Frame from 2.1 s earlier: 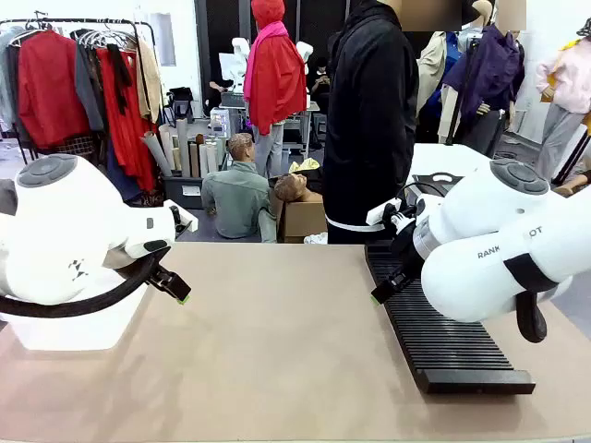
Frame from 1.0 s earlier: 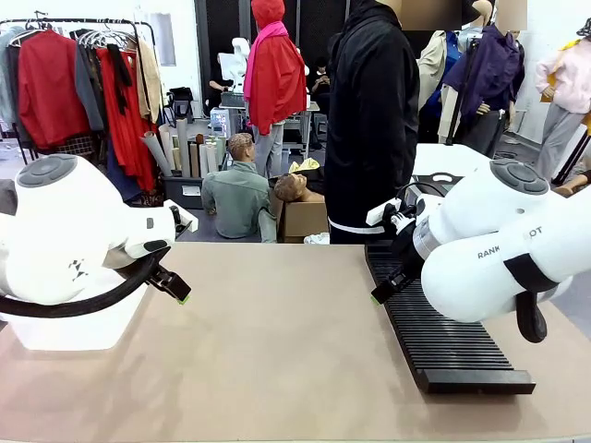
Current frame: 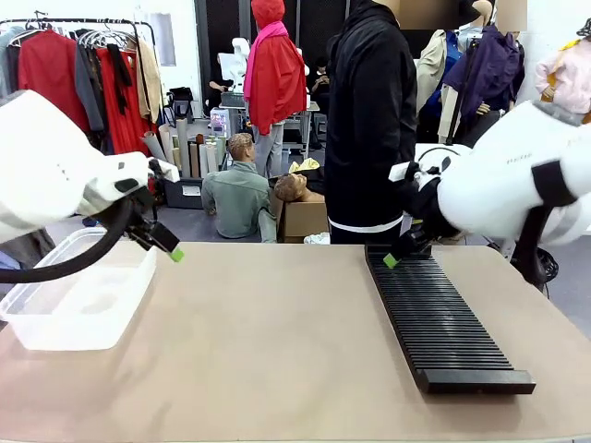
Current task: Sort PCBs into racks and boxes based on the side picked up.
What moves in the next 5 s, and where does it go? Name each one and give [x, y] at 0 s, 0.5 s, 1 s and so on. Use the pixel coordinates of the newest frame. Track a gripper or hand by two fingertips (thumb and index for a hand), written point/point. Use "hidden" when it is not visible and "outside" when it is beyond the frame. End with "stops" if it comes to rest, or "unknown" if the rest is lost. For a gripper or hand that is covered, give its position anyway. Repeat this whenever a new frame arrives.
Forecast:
black tray: hidden hidden [438, 189] [412, 184] [368, 186] [296, 199] [263, 203] [274, 204] [275, 213] [276, 222] [277, 225]
green circuit board: hidden hidden hidden hidden [346, 191] [262, 203] [233, 209] [251, 198] [263, 202] [275, 206] [276, 198]
green circuit board: hidden hidden hidden hidden [383, 185] [319, 199] [291, 205] [300, 207] [300, 215] [300, 223] [301, 225]
hand on the left: outside outside outside outside [323, 182]/[318, 190] [255, 183]/[237, 190] [253, 203]/[211, 208] [256, 197]/[238, 199] [266, 196]/[257, 199] [276, 196]/[276, 198] [278, 188]/[280, 191]
hand on the right: outside outside outside outside [411, 170]/[402, 177] [362, 188]/[354, 197] [338, 198]/[329, 202] [348, 201]/[338, 206] [348, 207]/[338, 213] [348, 212]/[338, 220] [347, 213]/[337, 222]
robot's left gripper: [180, 261]/[153, 248] [162, 232]/[143, 231] [123, 215]/[107, 221] [85, 210]/[76, 226] [71, 203]/[68, 223] stops
robot's right gripper: [417, 249]/[388, 262] [434, 237]/[412, 238] [473, 228]/[458, 215] [499, 222]/[493, 199] [513, 227]/[513, 204] [513, 224]/[517, 198] [513, 223]/[518, 199] [513, 223]/[518, 199] [513, 223]/[518, 199] [513, 223]/[518, 199] [495, 217]/[500, 191]

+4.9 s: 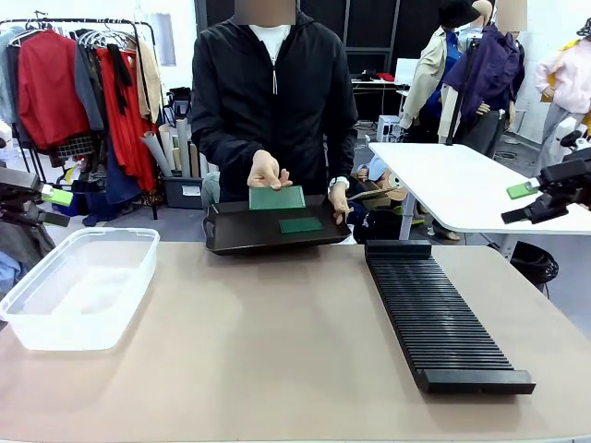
black tray: [277, 224] [278, 226] [280, 225] [283, 224] [286, 222] [288, 222] [289, 222] [290, 222] [289, 222] [287, 222] [284, 222]
green circuit board: [276, 197] [276, 201] [279, 203] [284, 204] [289, 205] [293, 205] [296, 206] [299, 205] [301, 205] [299, 205] [297, 202]
green circuit board: [301, 224] [301, 226] [303, 226] [306, 225] [309, 224] [311, 224] [313, 224] [314, 224] [313, 224] stops
hand on the left: [278, 187]/[280, 190] [278, 190]/[280, 193] [281, 192]/[282, 195] [285, 193]/[284, 196] [290, 194]/[285, 197] [293, 194]/[288, 198] [297, 195]/[291, 198] [299, 194]/[294, 198] [301, 194]/[295, 197] [299, 194]/[294, 197] [297, 191]/[291, 194]
hand on the right: [347, 213]/[337, 221] [347, 215]/[338, 223] [349, 215]/[340, 223] [353, 215]/[344, 223] [356, 215]/[348, 223] [358, 215]/[350, 223] [360, 215]/[352, 223] [360, 215]/[353, 223] [361, 215]/[351, 223] [359, 214]/[349, 223] [356, 213]/[347, 221]
robot's right gripper: [503, 220]/[509, 194] [458, 218]/[463, 191] [418, 224]/[421, 196] [390, 214]/[393, 187] [363, 204]/[366, 179] [344, 208]/[346, 185] [328, 211]/[333, 185] [322, 212]/[326, 185] [315, 208]/[319, 182] [311, 204]/[313, 183] [306, 198]/[306, 190]

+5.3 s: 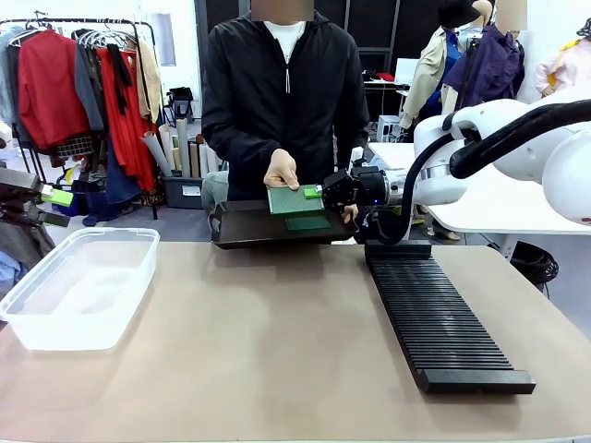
green circuit board: [295, 199] [296, 200] [296, 200] [296, 200] [302, 199] [308, 197] [313, 196] [349, 204] [386, 213] [408, 221] [411, 227]
hand on the left: [295, 188]/[289, 192] [296, 189]/[290, 193] [296, 189]/[290, 193] [295, 186]/[285, 191] [264, 197]/[260, 203] [233, 208]/[234, 214] [202, 219]/[209, 226] [201, 215]/[209, 223] [204, 213]/[212, 220] stops
robot's right gripper: [305, 195]/[305, 194] [306, 196]/[306, 195] [306, 196]/[306, 195] [306, 196]/[306, 195] [306, 196]/[306, 195] [306, 196]/[306, 195] [325, 192]/[325, 191] [360, 202]/[360, 201] [399, 209]/[400, 208] [423, 216]/[423, 216] [424, 225]/[425, 225]

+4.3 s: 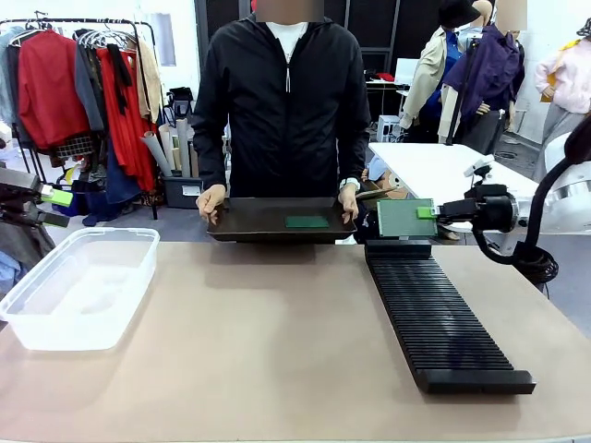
green circuit board: [407, 218] [410, 225] [412, 231] [414, 241] [415, 255] [415, 260] stops
robot's right gripper: [418, 214]/[418, 213] [424, 220]/[424, 220] [425, 230]/[425, 230] [424, 236]/[425, 236] [424, 252]/[425, 253] [425, 258]/[425, 259] stops

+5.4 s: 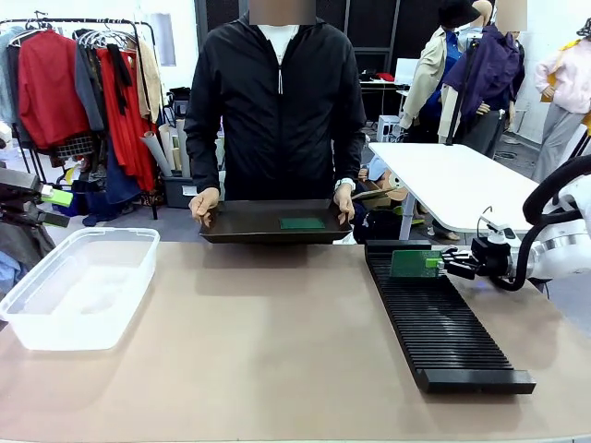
green circuit board: [302, 223] [302, 223] [302, 224] [303, 224] [303, 221] [300, 213] [305, 212] [306, 217] [310, 220] [308, 218] [300, 205]
hand on the right: [348, 213]/[341, 222] [348, 213]/[340, 222] [348, 214]/[341, 223] [304, 212]/[318, 220] [307, 217]/[323, 221] [315, 205]/[315, 213] [318, 209]/[304, 201] [305, 205]/[313, 211] [309, 210]/[301, 206] [309, 208]/[303, 202] [301, 195]/[296, 193]
robot's right gripper: [425, 263]/[426, 263] [428, 257]/[433, 262] [431, 247]/[442, 258] [433, 243]/[448, 254] [433, 244]/[448, 255] [433, 244]/[448, 255] [433, 241]/[448, 252] [439, 223]/[459, 227] [449, 231]/[469, 216] [450, 239]/[467, 213] [451, 240]/[467, 214]

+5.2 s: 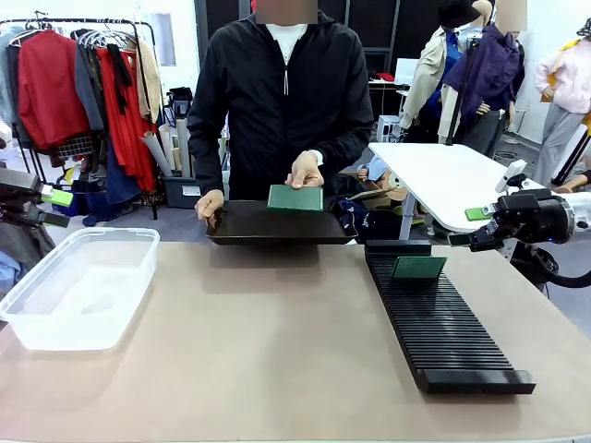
green circuit board: [295, 197] [282, 197] [278, 200] [281, 203] [285, 202] [289, 201] stops
hand on the right: [296, 187]/[291, 188] [283, 186]/[277, 188] [279, 188]/[273, 190] [281, 191]/[275, 192] [285, 190]/[279, 192] [289, 189]/[284, 191] stops
robot's right gripper: [451, 241]/[467, 214] [451, 241]/[467, 214] [450, 241]/[467, 214] [426, 232]/[440, 204] [394, 217]/[403, 189] [375, 211]/[380, 182] [354, 207]/[356, 180] [338, 205]/[340, 177] [324, 203]/[325, 176] [313, 202]/[313, 176] [308, 204]/[308, 178]

